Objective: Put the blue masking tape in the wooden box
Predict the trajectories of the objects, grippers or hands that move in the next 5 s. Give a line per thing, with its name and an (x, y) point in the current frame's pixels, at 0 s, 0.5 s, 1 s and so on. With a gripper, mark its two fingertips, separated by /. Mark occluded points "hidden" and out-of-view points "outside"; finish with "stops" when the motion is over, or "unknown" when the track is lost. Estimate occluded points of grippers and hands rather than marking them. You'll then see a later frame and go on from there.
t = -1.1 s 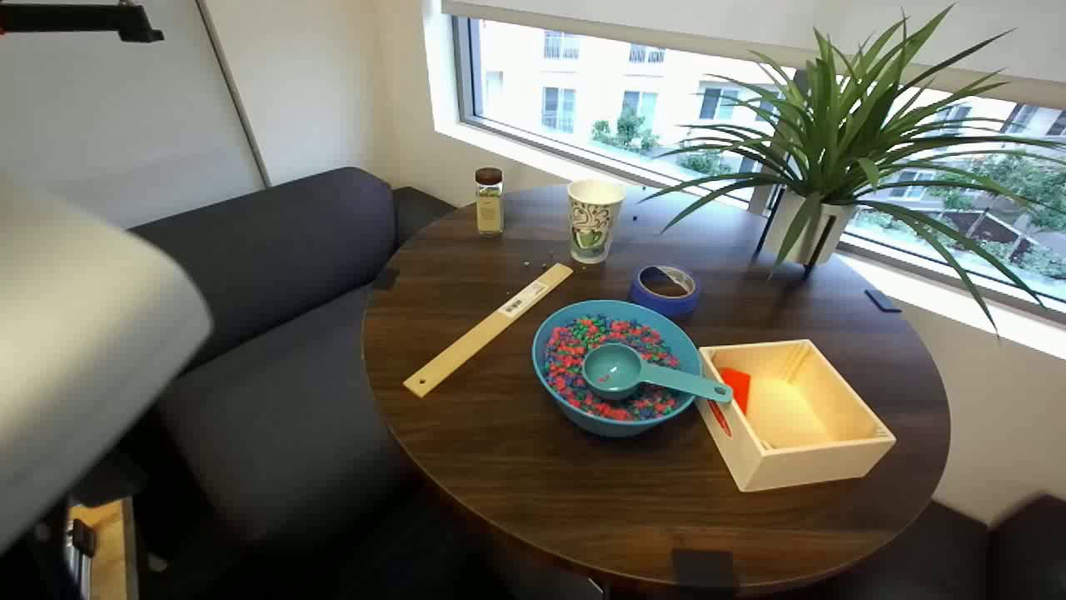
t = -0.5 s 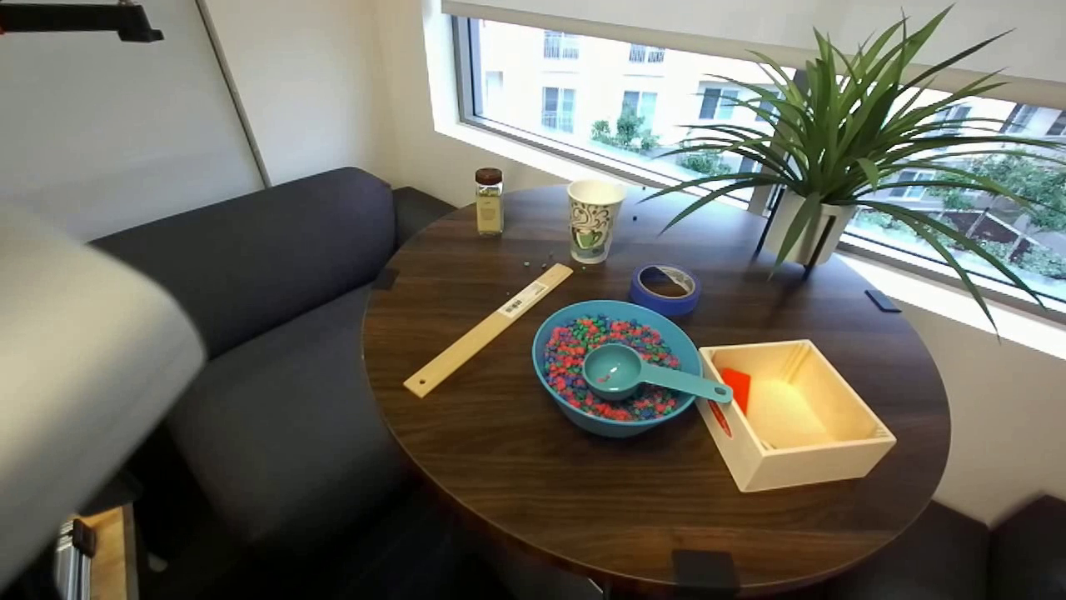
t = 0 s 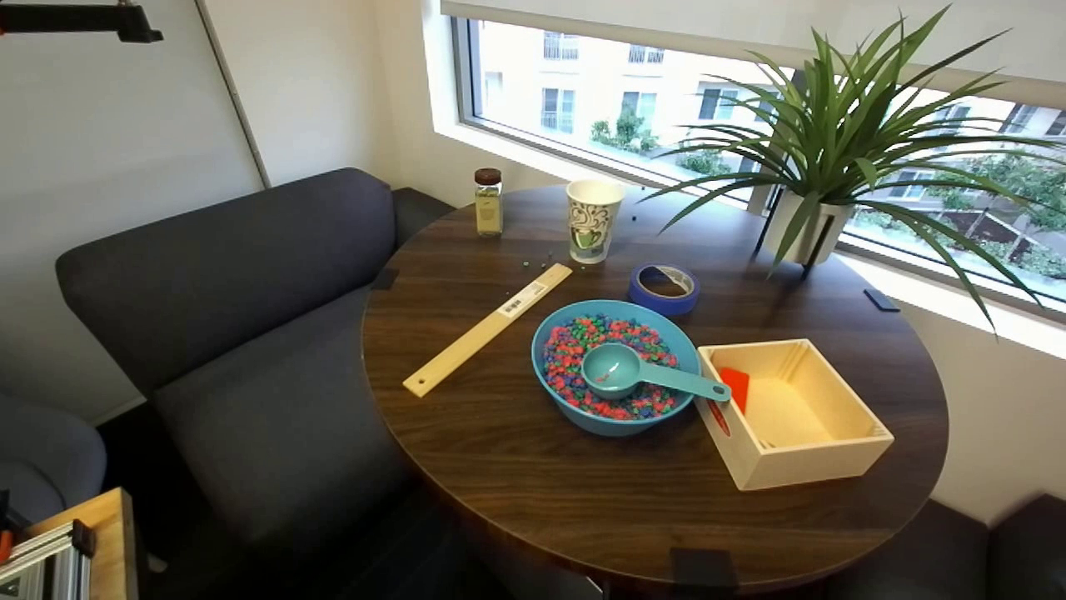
gripper: outside outside outside outside (230, 501)/(136, 403) (431, 324)/(365, 276) (430, 327)/(379, 275) (535, 240)/(512, 202) (638, 233)/(614, 192) (642, 231)/(617, 190) (655, 285)/(632, 243)

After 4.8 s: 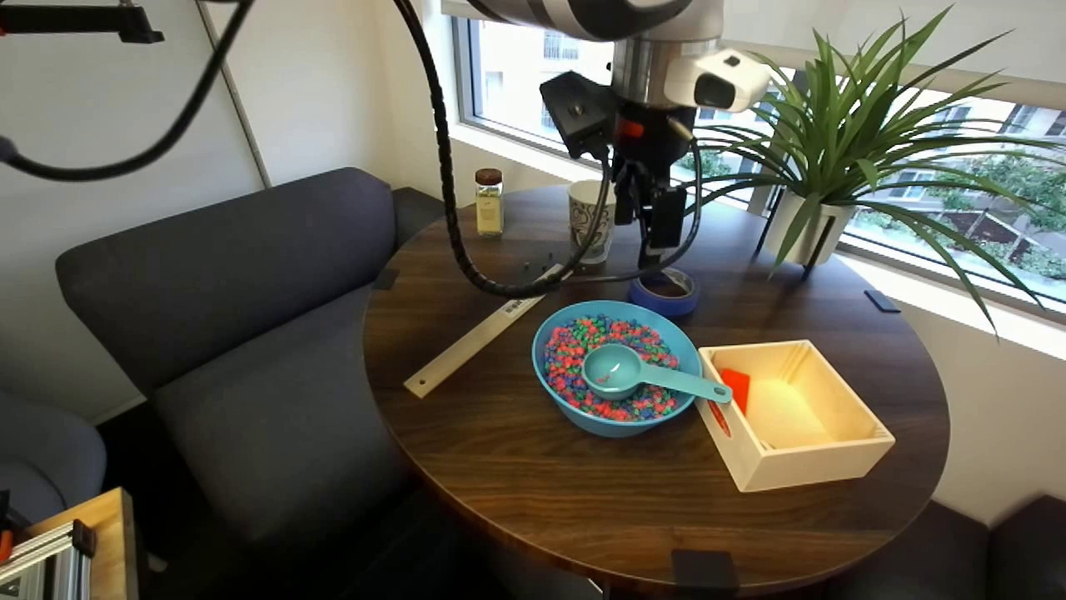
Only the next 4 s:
blue masking tape roll: (665, 292) (665, 292) (665, 292) (662, 290) (658, 287) (682, 249) (751, 238) (775, 325) (787, 393)
gripper: (648, 266)/(624, 225) (672, 294)/(651, 252) (673, 308)/(653, 268) (661, 321)/(647, 292) (657, 308)/(654, 302) (688, 270)/(685, 264) (759, 262)/(758, 254) (753, 364)/(756, 355) (780, 399)/(788, 387)

